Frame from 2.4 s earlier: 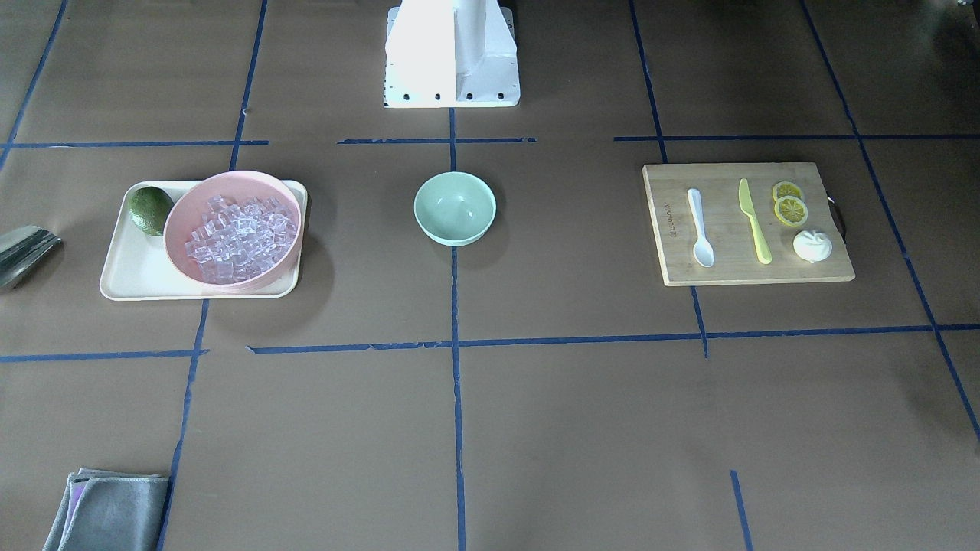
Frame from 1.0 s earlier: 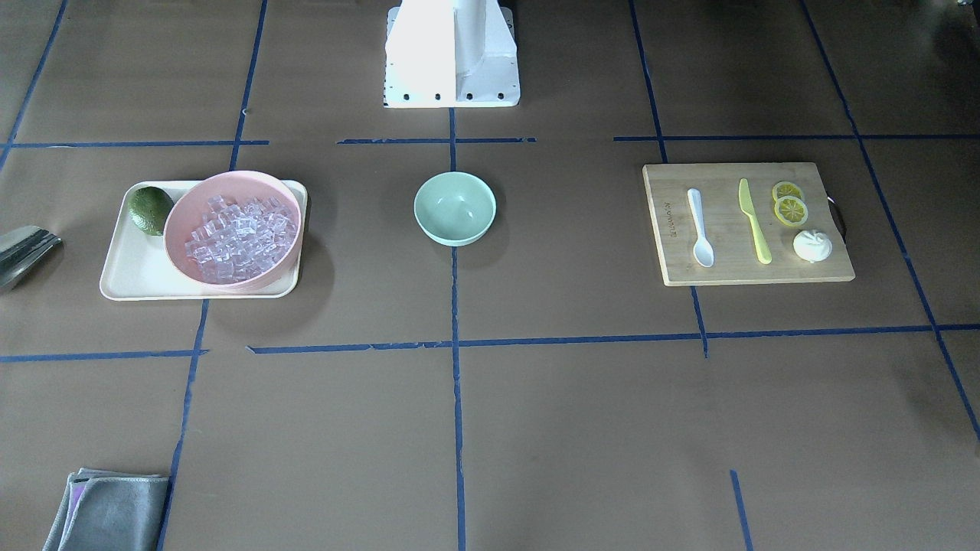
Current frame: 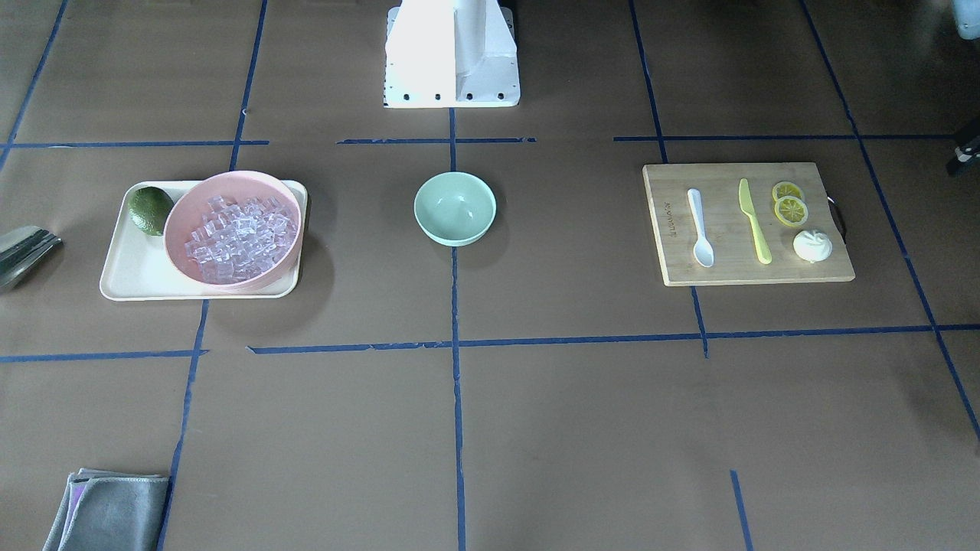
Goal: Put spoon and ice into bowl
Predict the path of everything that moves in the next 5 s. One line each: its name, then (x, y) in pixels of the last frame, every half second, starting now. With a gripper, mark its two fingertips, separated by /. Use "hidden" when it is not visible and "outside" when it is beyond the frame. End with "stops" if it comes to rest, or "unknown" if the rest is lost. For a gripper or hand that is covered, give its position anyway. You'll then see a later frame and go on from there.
white plastic spoon: (700, 230) (700, 230) (700, 230) (700, 230) (700, 230) (700, 230) (700, 230) (700, 230) (701, 230) (693, 221) (679, 205)
robot's left gripper: outside/(949, 172) (873, 197)/(815, 188) (778, 207)/(725, 202) (746, 223)/(696, 217) (733, 228)/(684, 224) (728, 231)/(683, 227) (720, 232)/(686, 229) (716, 233)/(687, 230) (708, 233)/(694, 232) (702, 228)/(695, 227) (687, 205)/(679, 204)

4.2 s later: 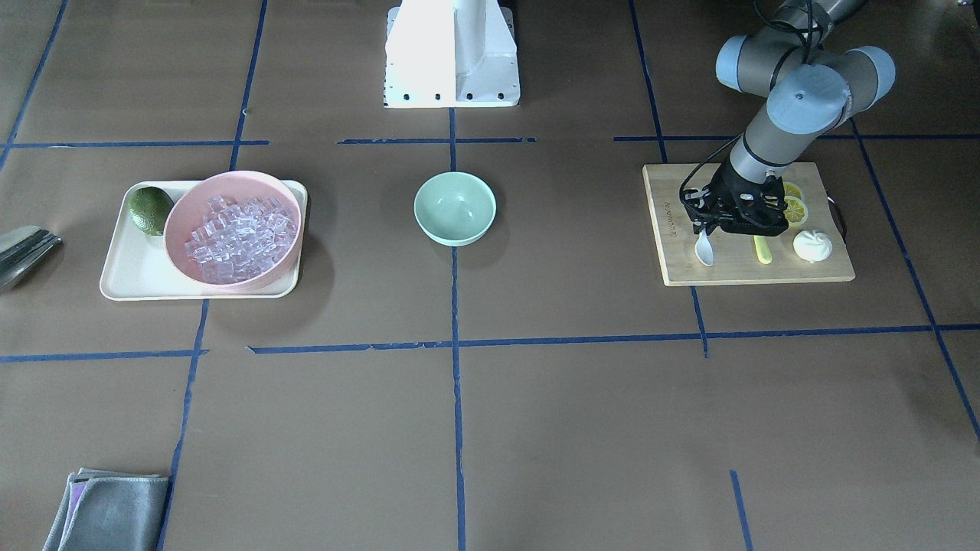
white plastic spoon: (701, 230) (687, 213) (645, 193) (549, 169) (494, 173) (466, 183) (456, 192) stops
robot's left gripper: (704, 232)/(696, 232) (700, 219)/(692, 218) (652, 194)/(644, 194) (549, 168)/(541, 168) (496, 174)/(487, 174) (466, 183)/(458, 183) (462, 188)/(444, 188) (482, 184)/(429, 185) (552, 196)/(496, 195) (674, 187)/(616, 180) (794, 169)/(732, 158)
robot's right gripper: outside outside outside outside outside outside (25, 192)/outside (47, 191)/outside (112, 198)/(49, 207) (201, 205)/(140, 213) (248, 206)/(190, 215)

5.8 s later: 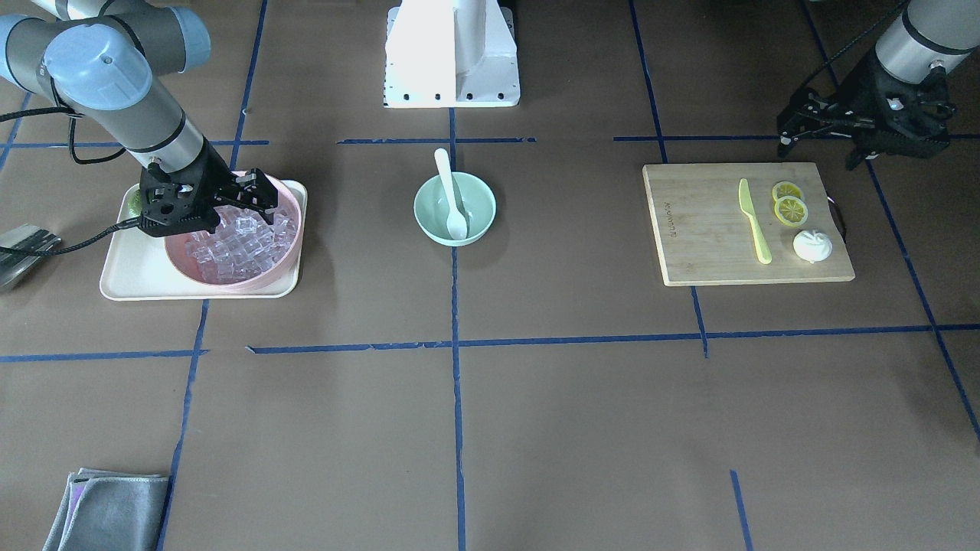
clear ice cube: (256, 222) (256, 222) (256, 222) (256, 222) (288, 213) (323, 203) (371, 194) (440, 190) (448, 208) (452, 228) (452, 228)
robot's left gripper: (843, 166)/(780, 154) (843, 165)/(780, 154) (843, 164)/(780, 153) (843, 164)/(780, 152) (842, 164)/(779, 152) (855, 164)/(791, 153) (950, 171)/(882, 157) outside/(962, 149) outside/(976, 146) outside/(978, 148) outside
robot's right gripper: (271, 221)/(217, 230) (273, 220)/(225, 227) (273, 220)/(229, 227) (268, 222)/(239, 226) (264, 215)/(248, 218) (296, 202)/(280, 206) (389, 192)/(373, 195) (450, 190)/(434, 193) (462, 188)/(440, 192) (470, 178)/(415, 189) (364, 181)/(298, 192)

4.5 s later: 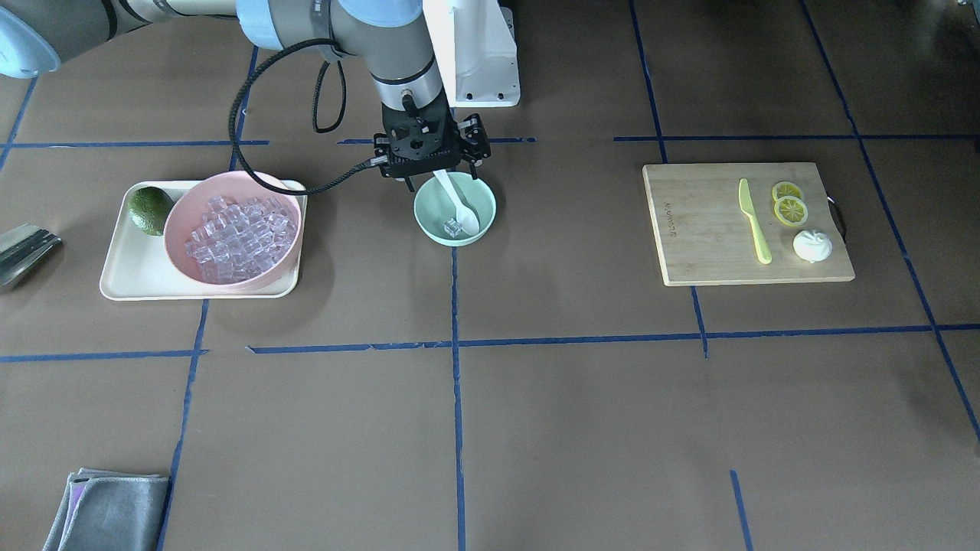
robot's right gripper: (468, 177)/(414, 189) (360, 182)/(294, 193) (158, 210)/(79, 230) outside outside outside outside stops

